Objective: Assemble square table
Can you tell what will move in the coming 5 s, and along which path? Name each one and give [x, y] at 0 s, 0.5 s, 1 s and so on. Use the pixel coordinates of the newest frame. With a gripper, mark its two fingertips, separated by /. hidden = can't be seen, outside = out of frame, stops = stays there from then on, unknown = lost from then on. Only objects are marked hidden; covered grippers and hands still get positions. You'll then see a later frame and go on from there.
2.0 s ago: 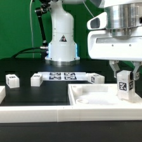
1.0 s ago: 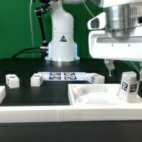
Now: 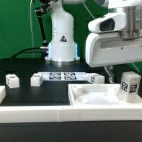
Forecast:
white table leg with tags: [130, 88] [129, 88] [128, 87] [127, 88] stops
gripper: [116, 81]/outside [118, 82]/[141, 77] [124, 80]/[135, 78] [120, 79]/[133, 79] [120, 78]/[131, 79] [121, 78]/[130, 80] [115, 77]/[137, 81] [112, 79]/[140, 79] [114, 80]/[141, 78] [116, 81]/[139, 77] [122, 80]/[132, 78]

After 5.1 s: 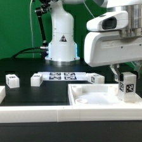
gripper: [122, 80]/[132, 78] [121, 79]/[133, 79] [122, 79]/[133, 80] [123, 78]/[133, 80] [119, 77]/[139, 81] [117, 78]/outside [118, 79]/outside [117, 81]/outside [122, 81]/[135, 78] [123, 80]/[134, 79] [121, 79]/[133, 80]

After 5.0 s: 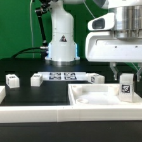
gripper: [121, 79]/[133, 80] [123, 79]/[133, 81] [124, 79]/[132, 81] [116, 78]/[139, 82] [115, 79]/[141, 81] [114, 81]/[140, 79] [114, 82]/[139, 79] [121, 81]/[132, 79] [120, 80]/[133, 80] [122, 80]/[133, 81] [126, 79]/[133, 81]

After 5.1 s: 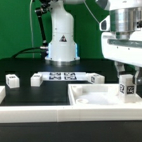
gripper: [126, 79]/[133, 81] [119, 78]/[141, 82] [116, 79]/outside [116, 81]/outside [115, 82]/[141, 80] [122, 81]/[133, 80] [121, 81]/[134, 81] [122, 80]/[132, 81] [124, 80]/[131, 82] [126, 79]/[131, 82] [120, 79]/[139, 83]

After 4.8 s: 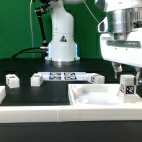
white table leg with tags: [128, 89] [128, 89] [128, 89] [128, 89] [128, 89] [128, 89] [124, 89] [120, 89] [119, 89] [117, 89] [117, 89]
white square tabletop: [103, 97] [103, 97] [103, 97] [103, 97] [103, 97] [103, 96] [100, 96] [97, 95] [96, 95] stops
gripper: [122, 79]/[136, 83] [118, 80]/[141, 83] [116, 81]/outside [115, 82]/outside [118, 82]/[140, 81] [122, 82]/[134, 81] [120, 81]/[132, 82] [112, 80]/[124, 82] [107, 80]/[132, 82] [106, 80]/[133, 82] [109, 82]/[135, 83]

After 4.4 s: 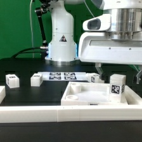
gripper: [106, 80]/[133, 82] [108, 81]/[134, 83] [110, 82]/[136, 82] [111, 79]/[136, 79] [109, 76]/[133, 76] [108, 75]/[129, 76] [104, 74]/[124, 74] [99, 75]/[118, 74] [97, 76]/[116, 76] [97, 77]/[114, 76] [94, 78]/[111, 76]

